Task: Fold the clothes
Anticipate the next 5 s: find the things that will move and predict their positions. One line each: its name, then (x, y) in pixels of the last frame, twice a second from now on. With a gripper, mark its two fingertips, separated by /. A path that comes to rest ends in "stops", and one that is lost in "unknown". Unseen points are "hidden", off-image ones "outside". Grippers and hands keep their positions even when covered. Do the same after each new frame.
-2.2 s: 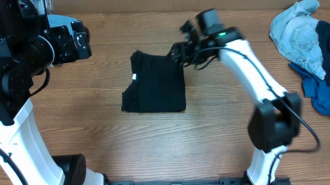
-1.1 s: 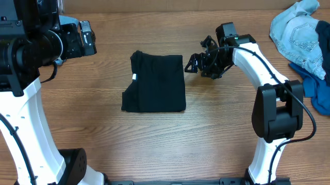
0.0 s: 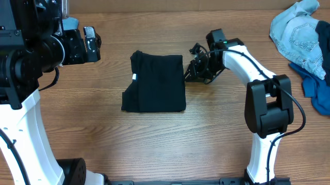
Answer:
folded black shirt: (156, 84) (156, 84) (156, 84) (156, 84) (156, 84) (157, 84) (157, 84) (161, 88) (163, 89) (145, 69) (124, 45)
robot's left gripper: (63, 45)/(100, 41) (70, 49)/(104, 44) (96, 53)/(121, 47) (110, 70)/(127, 62) (119, 81)/(133, 74) (137, 76)/(148, 70) (143, 78)/(157, 72) (145, 87)/(159, 81) (148, 89)/(149, 88) (142, 73)/(143, 73) (129, 35)/(130, 35)
robot's right gripper: (183, 80)/(186, 81) (178, 76)/(189, 77) (232, 45)/(244, 57) (251, 41)/(260, 58) (252, 42)/(263, 59) (255, 45)/(269, 62) stops

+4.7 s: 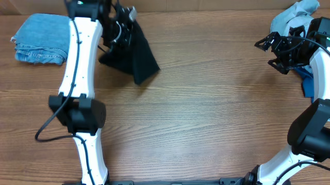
folded black shirt: (130, 53) (119, 38) (68, 28) (47, 20) (51, 28) (49, 34) (40, 41) (37, 44) stops
folded blue jeans: (45, 39) (45, 39) (45, 39) (45, 39) (45, 39) (45, 40) (40, 45) (39, 47) stops
robot's left gripper: (136, 48)/(137, 48) (117, 29)/(117, 29) (55, 13)/(56, 13) (28, 3)/(28, 2) (35, 11)/(36, 10) (44, 40)/(45, 39) (23, 54)/(25, 51) (15, 57)/(27, 37) (2, 28)/(13, 19) (37, 60)/(37, 60) (21, 49)/(22, 48)

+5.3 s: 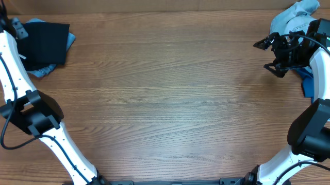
robot's left gripper: (7, 38)/(8, 37) (25, 71)/(25, 71) (1, 43)/(15, 35) (38, 39)/(77, 31) (67, 53)/(110, 55) (77, 49)/(117, 50) stops
robot's right gripper: (254, 46)/(265, 66) (253, 50)/(263, 70) (254, 46)/(265, 64) (249, 37)/(273, 40) (268, 61)/(309, 52) (268, 61)/(307, 54) (267, 70)/(308, 62) (240, 114)/(271, 108) (232, 120)/(259, 115) (230, 121)/(256, 117) (230, 121)/(256, 117)

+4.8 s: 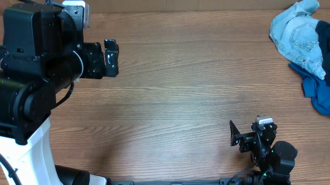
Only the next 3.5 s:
robot's left gripper: (77, 49)/(117, 50) (77, 49)/(117, 50) (67, 36)/(106, 40) (86, 87)/(118, 92) (98, 112)/(125, 118) (103, 117)/(128, 122) stops

